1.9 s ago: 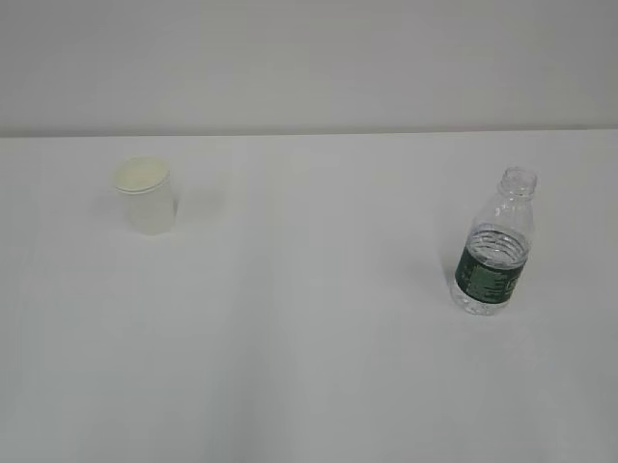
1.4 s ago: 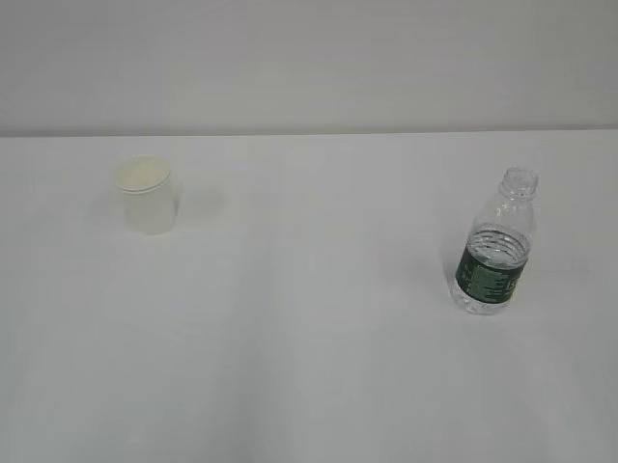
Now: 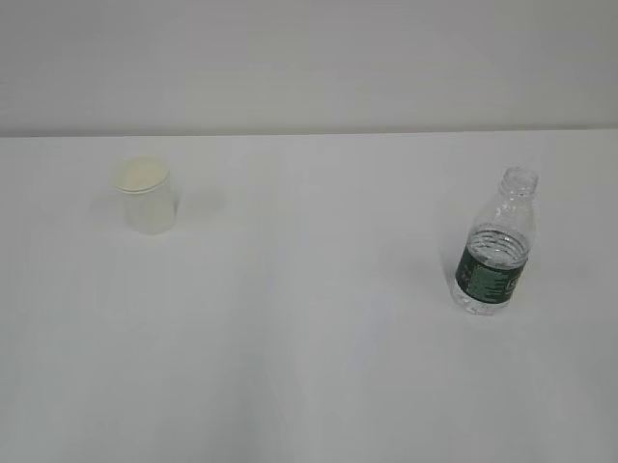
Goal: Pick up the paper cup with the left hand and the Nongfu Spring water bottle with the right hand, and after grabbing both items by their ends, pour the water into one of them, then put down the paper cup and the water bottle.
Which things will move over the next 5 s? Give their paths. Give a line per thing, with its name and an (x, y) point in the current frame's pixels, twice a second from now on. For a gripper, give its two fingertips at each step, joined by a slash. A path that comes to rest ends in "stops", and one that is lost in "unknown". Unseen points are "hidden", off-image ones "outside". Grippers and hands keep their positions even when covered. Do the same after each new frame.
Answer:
robot's left gripper: outside outside outside outside outside outside outside outside (24, 306)/(69, 314) (18, 292)/(63, 301) (32, 322)/(75, 332)
robot's right gripper: outside outside outside outside outside outside outside (579, 214)/outside (558, 252)/outside (523, 295)/(578, 280) (527, 325)/(582, 312)

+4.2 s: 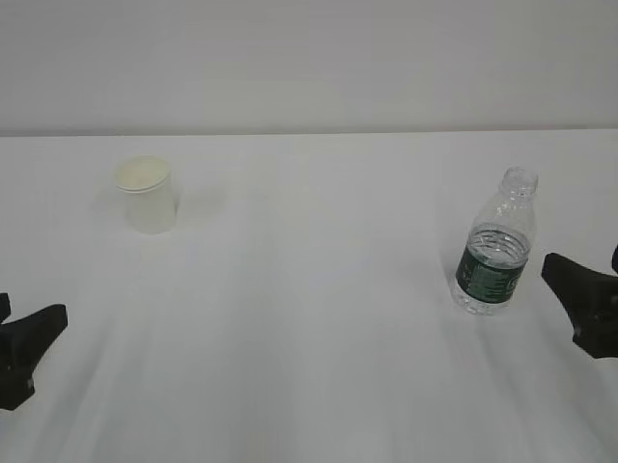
robot's left gripper: (13, 307)/(58, 316) (26, 306)/(70, 316) (28, 321)/(72, 330) (17, 318)/(71, 327) (33, 311)/(87, 320) (36, 322)/(90, 331) (36, 322)/(89, 331) (36, 322)/(89, 331) (36, 322)/(89, 331) (36, 322)/(89, 331) (47, 296)/(100, 303)
robot's right gripper: (549, 267)/(608, 257) (525, 311)/(579, 296) (527, 323)/(582, 309) (526, 302)/(581, 290) (508, 315)/(561, 304) (495, 307)/(546, 296) (482, 299)/(531, 289) (474, 285)/(523, 274) (465, 273)/(511, 263) (457, 266)/(502, 256) (457, 269)/(499, 258)

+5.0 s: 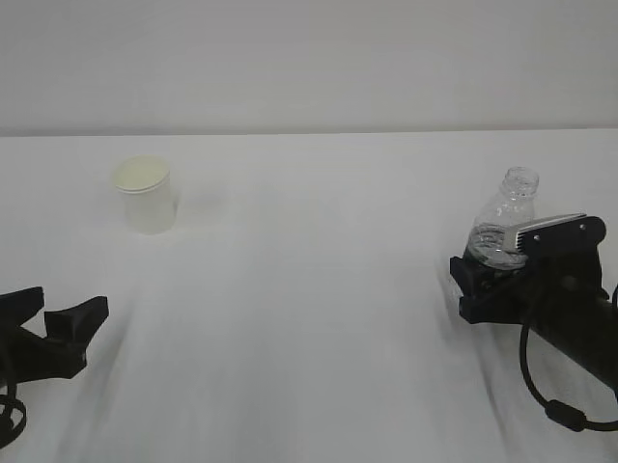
clear water bottle with green label: (495, 244) (491, 242) (500, 229) (507, 215) stops
robot's left gripper: (46, 299)/(99, 306) (65, 295)/(116, 301) (79, 284)/(129, 291) (101, 265)/(149, 270) (106, 252)/(150, 258) (120, 239)/(161, 245) (125, 219)/(165, 224) (128, 215)/(167, 219) (136, 206)/(175, 208) (142, 198)/(180, 200) (150, 197)/(181, 200)
robot's right gripper: (456, 269)/(500, 258) (454, 269)/(490, 259) (462, 252)/(499, 240) (467, 240)/(505, 227) stops

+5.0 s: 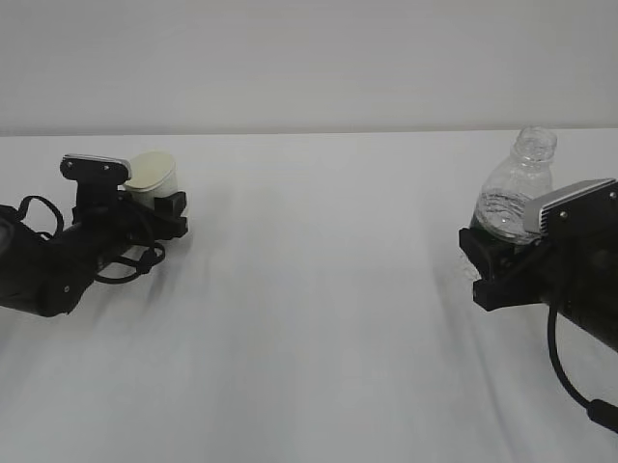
white paper cup: (154, 188) (148, 190) (158, 217) (173, 246) (205, 276) (267, 288) (317, 260) (336, 267) (362, 290) (370, 297) (369, 297)
clear water bottle with green label: (506, 211) (505, 211) (502, 206) (500, 202) (490, 210) (483, 215) (478, 214) (465, 201) (454, 202) stops
robot's left gripper: (151, 197)/(182, 200) (147, 196)/(180, 204) (152, 216)/(183, 227) (186, 249)/(211, 266) (215, 276)/(235, 299) (283, 293)/(301, 324) (331, 255)/(350, 286) (353, 270)/(371, 304) (373, 289)/(391, 328) (383, 298)/(402, 339) (380, 301)/(399, 342)
robot's right gripper: (465, 238)/(503, 223) (464, 239)/(501, 224) (456, 243)/(492, 226) (456, 235)/(493, 214) (445, 246)/(479, 224) (439, 253)/(471, 230) (436, 255)/(467, 230) (428, 237)/(458, 210) (421, 245)/(447, 213) (422, 249)/(445, 211) (430, 242)/(450, 201)

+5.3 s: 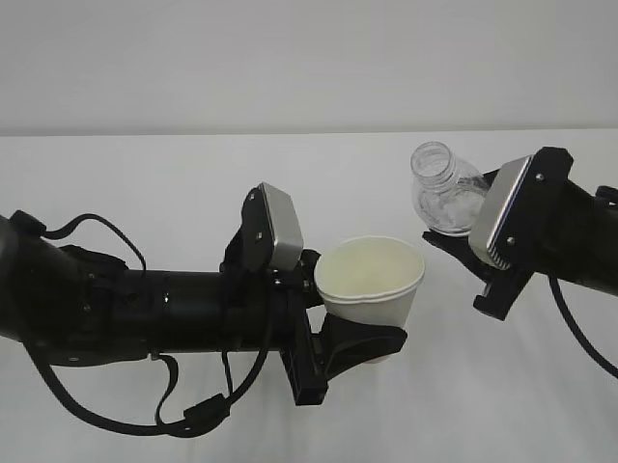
white paper cup: (369, 297) (370, 300) (372, 302) (374, 299) (379, 288) (381, 295) (381, 297) (379, 288) (379, 285) stops
clear water bottle with green label: (454, 198) (454, 193) (454, 189) (450, 176) (447, 169) (446, 171) (445, 172) (443, 170) (441, 165) (441, 166) (443, 157)
robot's left gripper: (378, 296)/(397, 337) (375, 285)/(396, 325) (379, 298)/(397, 341) (380, 300)/(397, 344) (389, 281)/(407, 323) (392, 291)/(409, 334) (393, 298)/(409, 342) (390, 287)/(408, 328) (389, 283)/(408, 322) stops
robot's right gripper: (431, 236)/(451, 193) (430, 224)/(448, 180) (432, 213)/(449, 167) (429, 184)/(447, 137) (429, 186)/(445, 139) (431, 185)/(443, 138) (432, 185)/(442, 137) (432, 176)/(441, 128) (432, 168)/(440, 120) (433, 167)/(440, 119) (437, 154)/(443, 107)

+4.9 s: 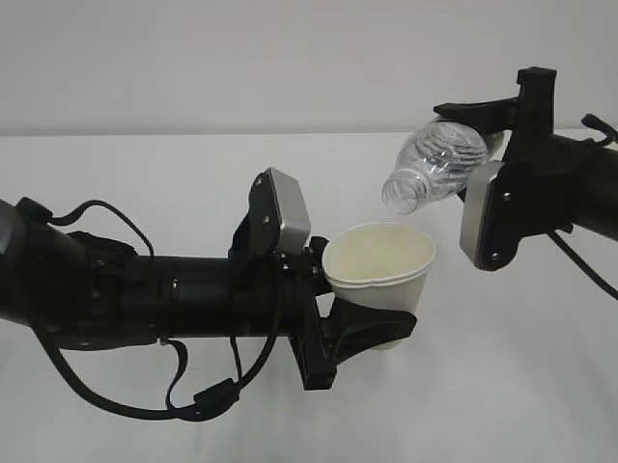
clear water bottle with green label: (443, 159) (443, 152) (443, 150) (442, 148) (442, 146) (441, 144) (441, 142) (440, 142) (439, 137) stops
robot's right gripper: (437, 161)/(442, 114) (438, 153)/(443, 107) (437, 151)/(442, 104) (437, 146)/(442, 99) (436, 143)/(442, 97) (436, 141)/(442, 94) (435, 137)/(441, 90) (436, 136)/(441, 89) (436, 130)/(440, 84) stops

